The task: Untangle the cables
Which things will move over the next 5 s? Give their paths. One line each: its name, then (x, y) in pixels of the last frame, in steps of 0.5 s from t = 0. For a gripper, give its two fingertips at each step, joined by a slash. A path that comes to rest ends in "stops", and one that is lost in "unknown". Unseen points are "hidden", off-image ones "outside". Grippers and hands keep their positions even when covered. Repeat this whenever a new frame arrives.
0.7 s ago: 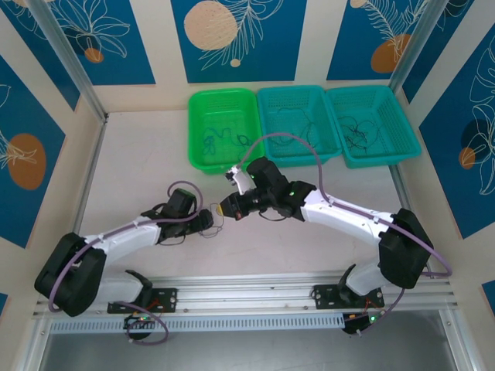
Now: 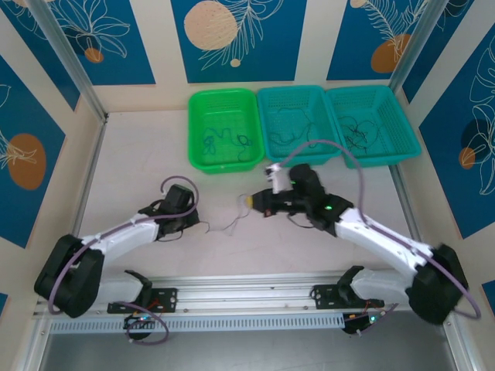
thin black cable: (229, 217) (233, 220) (238, 223) (241, 226) (242, 228) (240, 233) (263, 215) (290, 182) (320, 161) (349, 140) (355, 135)
robot's left gripper: (191, 216)/(191, 216) (186, 203)/(186, 203) (221, 203)/(235, 205) (197, 189)/(219, 194) (180, 193)/(204, 197) (185, 198)/(208, 205) (215, 208)/(231, 224) (234, 206)/(248, 228) (228, 200)/(244, 223) (189, 186)/(217, 198) (139, 186)/(170, 185)
robot's right gripper: (248, 199)/(248, 199) (322, 187)/(323, 187) (275, 212)/(276, 212) (242, 216)/(256, 215) (222, 237)/(244, 222) (239, 228)/(239, 228) (262, 210)/(262, 210) (310, 161)/(311, 161) (370, 115)/(370, 116) (355, 117)/(365, 129) (326, 170)/(345, 174)

